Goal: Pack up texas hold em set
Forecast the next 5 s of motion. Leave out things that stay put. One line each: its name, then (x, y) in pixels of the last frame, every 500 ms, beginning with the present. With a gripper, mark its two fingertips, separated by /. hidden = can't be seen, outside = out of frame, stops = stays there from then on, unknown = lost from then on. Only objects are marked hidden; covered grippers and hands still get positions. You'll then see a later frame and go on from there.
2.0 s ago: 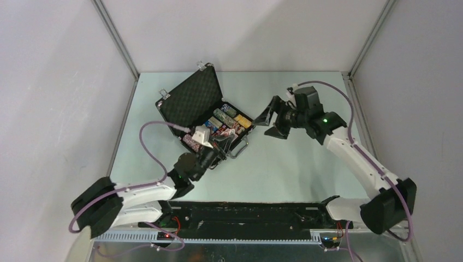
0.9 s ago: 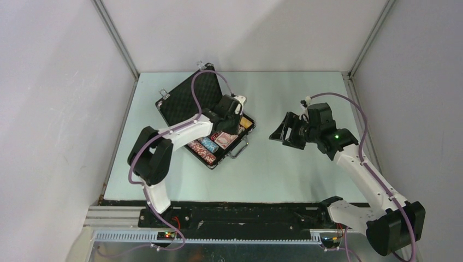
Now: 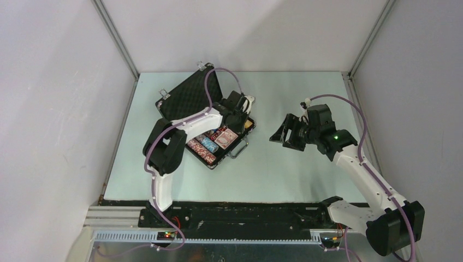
black poker set case: (205, 117) (205, 117) (205, 117) (205, 117) (205, 117) (205, 117) (205, 117) (205, 117) (211, 123) (218, 132) (218, 132)
robot's left gripper: (242, 131)/(242, 131) (240, 133)/(240, 133) (243, 132)/(243, 132) (239, 132)/(239, 132) (237, 131)/(241, 133) (232, 126)/(239, 130) (214, 118)/(218, 120) (176, 72)/(176, 72) (196, 94)/(196, 94) (224, 131)/(224, 131) (218, 139)/(218, 139)
robot's right gripper: (271, 139)/(283, 144) (270, 140)/(282, 145) (270, 140)/(281, 145) (269, 141)/(280, 146) (269, 142)/(280, 147) (270, 141)/(281, 147) (277, 136)/(289, 142) (277, 135)/(288, 141) (279, 136)/(290, 141) (274, 139)/(283, 144) (260, 132)/(260, 132)

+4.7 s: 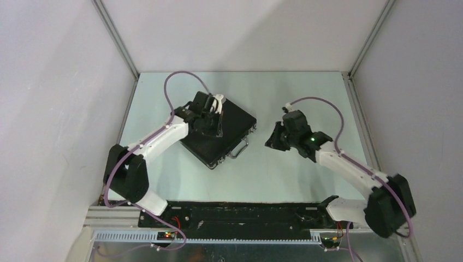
robot's left gripper: (221, 134)/(221, 134) (219, 139)/(219, 139) (220, 138)/(220, 138) (221, 138)/(221, 138) (221, 138)/(221, 138) (221, 138)/(221, 138) (221, 138)/(221, 138) (221, 138)/(221, 138) (220, 139)/(220, 139) (188, 134)/(202, 134) (156, 141)/(173, 136)
robot's right gripper: (266, 144)/(267, 144) (257, 120)/(257, 120) (257, 138)/(257, 138) (260, 141)/(260, 141) (228, 153)/(228, 153) (225, 169)/(225, 169) (230, 163)/(230, 163) (222, 165)/(222, 165) (236, 158)/(236, 158) (281, 140)/(300, 140) (311, 130)/(333, 134)

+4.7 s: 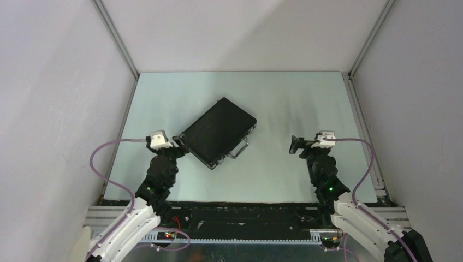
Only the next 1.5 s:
robot's left gripper: (167, 138)/(183, 134) (150, 143)/(166, 138) (146, 134)/(166, 128) (146, 133)/(166, 126)
robot's right gripper: (294, 135)/(315, 137) (313, 136)/(334, 140) (308, 135)/(328, 136) (311, 124)/(332, 127)

